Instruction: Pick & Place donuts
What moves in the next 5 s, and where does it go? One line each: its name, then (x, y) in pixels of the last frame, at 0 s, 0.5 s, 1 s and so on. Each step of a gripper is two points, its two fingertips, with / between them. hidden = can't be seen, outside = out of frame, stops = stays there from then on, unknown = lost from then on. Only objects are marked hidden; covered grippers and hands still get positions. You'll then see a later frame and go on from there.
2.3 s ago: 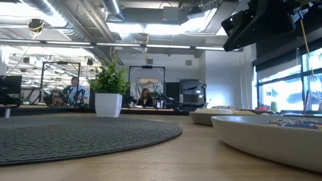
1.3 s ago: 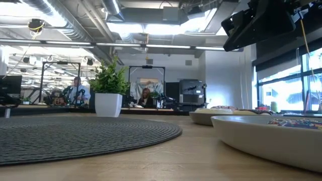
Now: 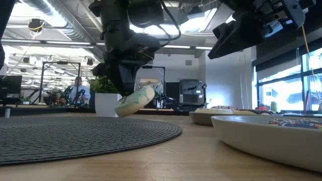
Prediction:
donut with mint-green icing: (135, 101) (141, 107) (147, 114) (149, 116) (149, 116) (149, 116) (150, 116) (150, 116) (152, 116) (176, 100) (206, 80)
robot's left gripper: (128, 101)/(129, 101) (128, 101)/(133, 99) (131, 87)/(136, 83) (148, 55)/(146, 50) (138, 19)/(135, 11) (132, 14)/(129, 6) (131, 17)/(128, 9) stops
robot's right gripper: (215, 55)/(210, 57) (214, 55)/(210, 57) (210, 49)/(206, 51) (186, 34)/(182, 40) (172, 35)/(169, 43) (150, 81)/(150, 83) (152, 108)/(153, 106) (153, 112)/(154, 110) (155, 113)/(156, 112) (153, 104)/(154, 104) (204, 79)/(204, 80)

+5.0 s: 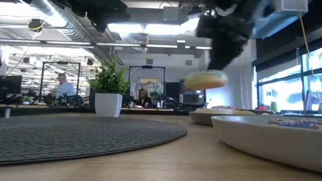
donut with mint-green icing: (206, 80) (227, 96) (230, 102) stops
robot's left gripper: (131, 18)/(127, 10) (131, 18)/(127, 10) (131, 18)/(127, 10) (130, 19)/(126, 12) (104, 18)/(100, 9) (95, 34)/(91, 28) (89, 47)/(87, 42) (89, 50)/(87, 45) stops
robot's right gripper: (204, 79)/(204, 80) (230, 98)/(230, 98) (231, 100)/(231, 100) (238, 85)/(238, 86) (262, 60)/(257, 66) (273, 52)/(264, 60) (279, 49)/(269, 57) (280, 41)/(269, 47) (280, 23)/(268, 30) (261, 37)/(254, 42) (250, 57)/(247, 60)

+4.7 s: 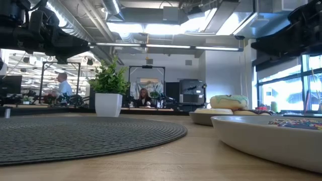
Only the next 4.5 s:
robot's right gripper: (257, 41)/(252, 45) (249, 61)/(246, 64) (249, 55)/(246, 59) (251, 45)/(248, 48) stops

